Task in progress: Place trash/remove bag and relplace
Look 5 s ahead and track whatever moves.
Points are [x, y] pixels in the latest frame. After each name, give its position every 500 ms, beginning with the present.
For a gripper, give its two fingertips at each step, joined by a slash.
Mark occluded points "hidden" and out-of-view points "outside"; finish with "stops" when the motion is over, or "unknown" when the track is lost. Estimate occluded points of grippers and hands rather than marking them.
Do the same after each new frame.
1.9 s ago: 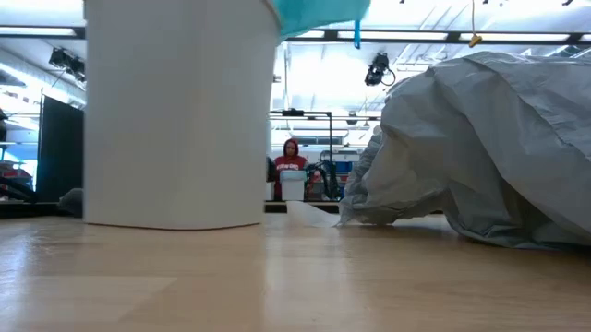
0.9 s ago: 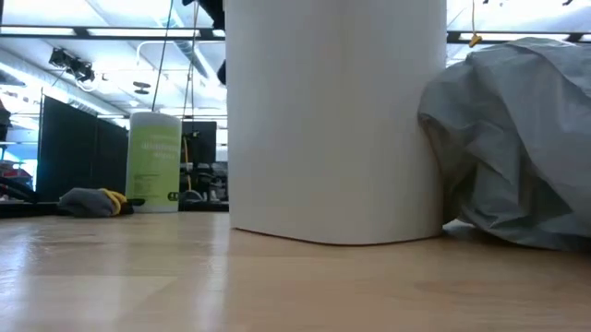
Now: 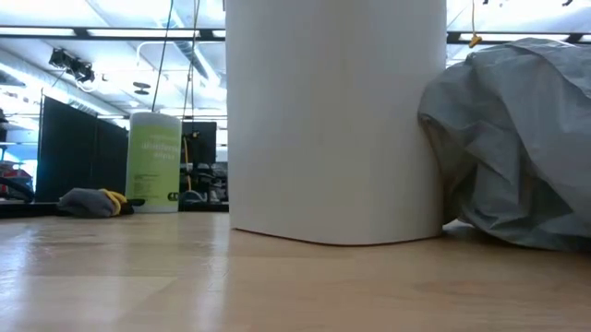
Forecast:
teal trash bag: hidden hidden hidden hidden [220, 27] [216, 8] [218, 1] hidden hidden hidden hidden

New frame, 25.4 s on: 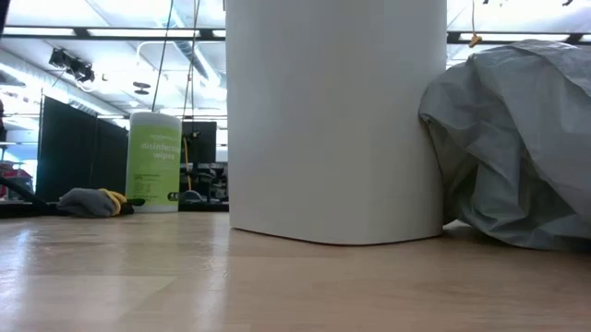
robot's left gripper: outside outside outside outside outside outside [207, 2]/[207, 2] [216, 11]/[216, 11] [219, 6]/[219, 6] [218, 11]/[218, 11] [221, 36]/[221, 36]

